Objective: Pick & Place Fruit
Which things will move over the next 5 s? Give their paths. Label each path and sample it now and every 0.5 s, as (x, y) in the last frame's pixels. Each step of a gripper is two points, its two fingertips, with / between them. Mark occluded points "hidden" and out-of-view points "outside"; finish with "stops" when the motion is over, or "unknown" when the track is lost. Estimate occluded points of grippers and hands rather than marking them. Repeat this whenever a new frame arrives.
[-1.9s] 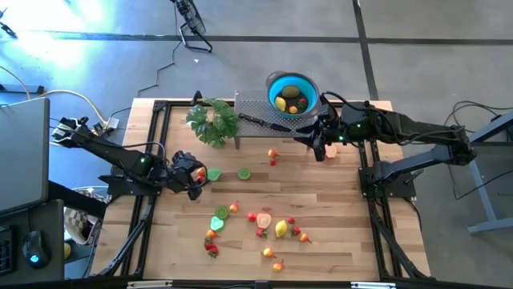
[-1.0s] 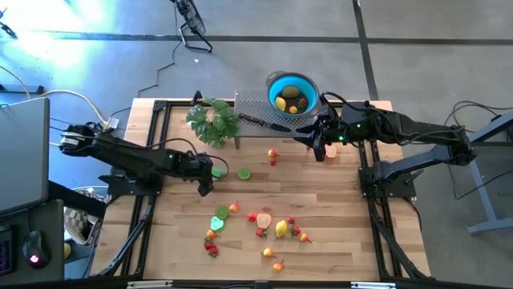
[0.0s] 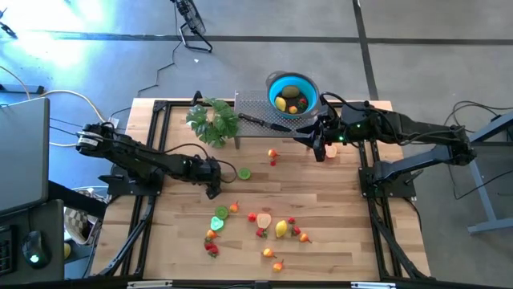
light green fruit slice: hidden hidden hidden hidden hidden hidden (237, 172) (244, 155) (246, 136) (249, 124) (251, 123)
robot's left gripper: (210, 172)/(218, 185) (210, 173)/(218, 185) (211, 174)/(217, 183) (214, 176)/(219, 184) (217, 182)/(222, 190) (221, 181)/(226, 189) (236, 173)/(240, 182) (245, 150)/(248, 162) (246, 128)/(252, 141) (250, 115)/(257, 127) (252, 117)/(258, 130)
robot's right gripper: (294, 137)/(296, 131) (294, 138)/(296, 131) (294, 138)/(296, 131) (294, 138)/(296, 131) (294, 139)/(296, 133) (294, 139)/(296, 133) (294, 139)/(296, 132) (294, 137)/(296, 131) (292, 126)/(294, 123) (281, 126)/(283, 123) (262, 125)/(265, 122)

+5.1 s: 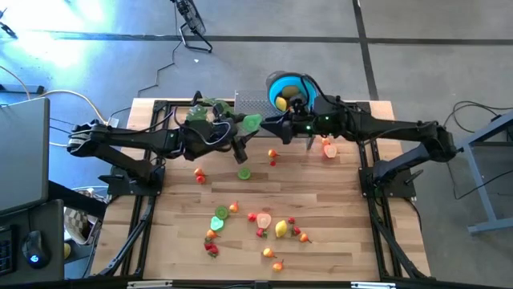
light green fruit slice: (251, 123) (253, 123) (253, 124) (253, 125) (253, 125) (257, 122) (261, 118) (266, 114) (279, 106) (291, 98) hidden
robot's left gripper: (252, 117)/(259, 130) (253, 118)/(259, 131) (253, 119)/(259, 132) (253, 119)/(259, 132) (253, 119)/(259, 132) (252, 118)/(260, 134) (250, 115)/(260, 134) (239, 111)/(250, 129) (237, 111)/(249, 127) stops
robot's right gripper: (262, 124)/(266, 119) (253, 128)/(258, 121) (248, 127)/(252, 122) (249, 126)/(251, 123) (249, 125)/(251, 124) (249, 125)/(251, 123) (251, 124)/(253, 122) (268, 108)/(270, 106) (288, 94)/(291, 93) (297, 89)/(301, 87) (293, 93)/(297, 91)

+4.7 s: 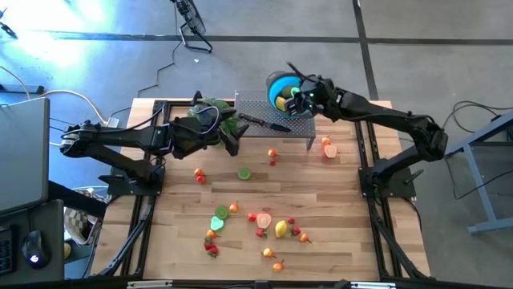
robot's left gripper: (236, 111)/(249, 124) (236, 111)/(249, 124) (236, 111)/(249, 124) (236, 112)/(248, 125) (236, 112)/(249, 126) (238, 136)/(247, 151) (237, 157)/(247, 170) (256, 171)/(265, 180) (246, 174)/(255, 180) (231, 172)/(242, 177) (231, 172)/(242, 176)
robot's right gripper: (294, 92)/(298, 90) (293, 94)/(297, 92) (291, 97)/(299, 93) (298, 101)/(300, 99) (308, 128)/(309, 128) (308, 135)/(308, 134) (308, 128)/(309, 128) (308, 129)/(309, 128) (307, 128)/(307, 127) (302, 130)/(302, 129) (302, 130)/(302, 129)

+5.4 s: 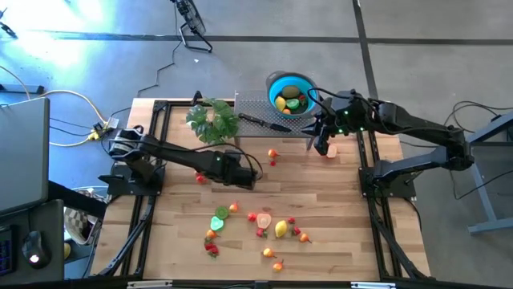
robot's left gripper: (229, 175)/(240, 178) (230, 178)/(241, 181) (234, 175)/(245, 178) (233, 174)/(244, 178) (232, 173)/(242, 177) (232, 173)/(242, 177) (237, 173)/(247, 177) (241, 172)/(251, 175) (234, 171)/(252, 176) stops

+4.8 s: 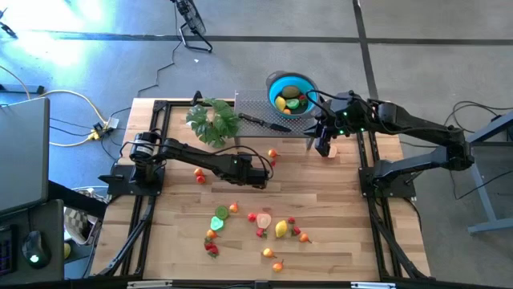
robot's left gripper: (237, 173)/(253, 177) (236, 173)/(253, 176) (236, 173)/(253, 176) (237, 176)/(254, 179) (236, 176)/(253, 179) (236, 175)/(252, 178) (237, 175)/(249, 177) (238, 175)/(249, 177) (239, 173)/(249, 176) (248, 161)/(259, 164) (265, 140)/(272, 142)

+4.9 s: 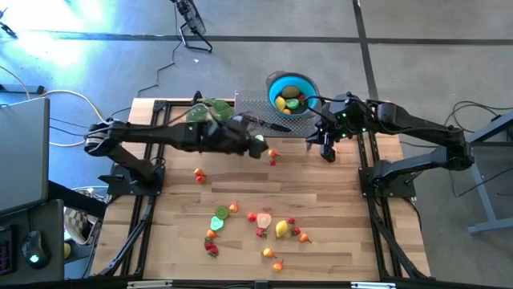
kiwi half: (258, 140) (267, 114) (270, 111) (273, 113) (273, 113) (274, 114) (274, 117) (275, 119) stops
robot's left gripper: (260, 144)/(268, 147) (273, 118)/(277, 118) (274, 115)/(278, 115) (276, 116)/(279, 117) (277, 116)/(279, 117) (278, 117)/(279, 119) (279, 122)/(281, 124) (278, 123)/(281, 125) stops
robot's right gripper: (306, 140)/(306, 139) (303, 137)/(303, 136) (298, 134)/(298, 133) (298, 147)/(298, 145) (295, 143)/(294, 142) (288, 135)/(288, 118) (276, 139)/(279, 114) (274, 137)/(278, 112) (273, 137)/(277, 111) (273, 136)/(276, 110) (272, 140)/(274, 114)

